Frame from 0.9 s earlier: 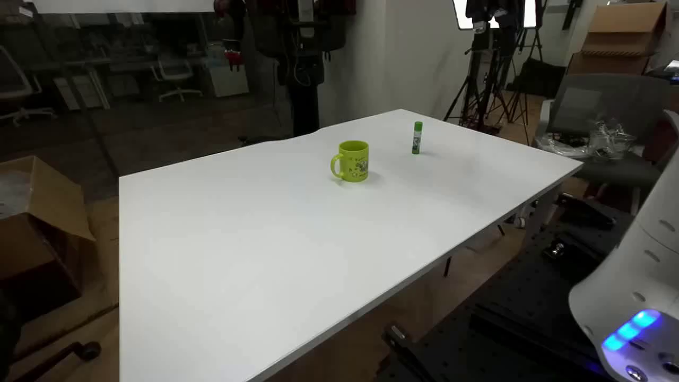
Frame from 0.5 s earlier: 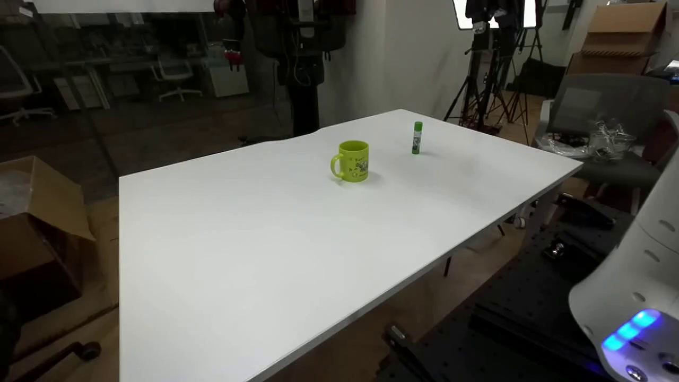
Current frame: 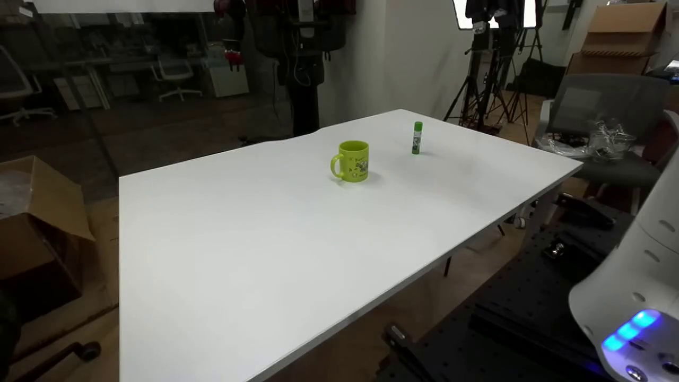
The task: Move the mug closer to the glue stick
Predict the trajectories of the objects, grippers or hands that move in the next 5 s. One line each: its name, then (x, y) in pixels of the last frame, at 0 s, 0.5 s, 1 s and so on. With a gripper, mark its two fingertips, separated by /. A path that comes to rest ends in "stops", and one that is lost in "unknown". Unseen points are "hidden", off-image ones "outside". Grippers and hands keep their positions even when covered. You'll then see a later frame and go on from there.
gripper: (503, 56)/(480, 51) (494, 59)/(476, 56) (462, 65)/(449, 71) (460, 64)/(447, 70) (419, 59)/(404, 70) (398, 75)/(386, 83) (386, 97)/(379, 103) (380, 114)/(377, 120) (382, 111)/(378, 120) (384, 113)/(379, 126) (374, 118)/(370, 131)

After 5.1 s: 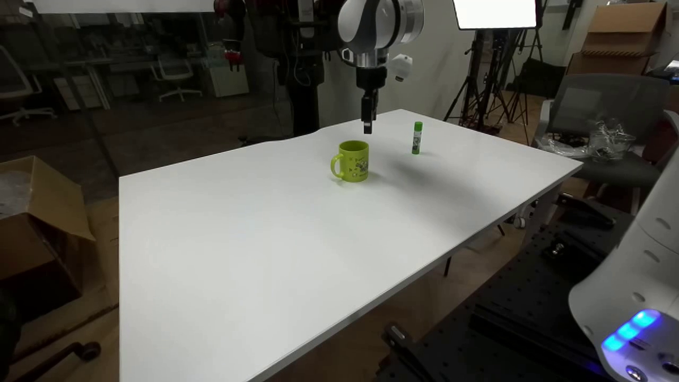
lime green mug: (352, 161) (352, 161) (352, 161) (352, 161) (347, 160) (346, 159) (352, 157) (378, 153) (400, 150) stops
gripper: (372, 119)/(368, 132) (364, 125)/(361, 138) (358, 133)/(355, 145) (353, 143)/(351, 152) (349, 148)/(348, 151) (347, 149)/(346, 150) (353, 147)/(353, 148) (385, 141)/(385, 142) (406, 139)/(406, 141) (408, 137)/(405, 143) (410, 131)/(404, 142)

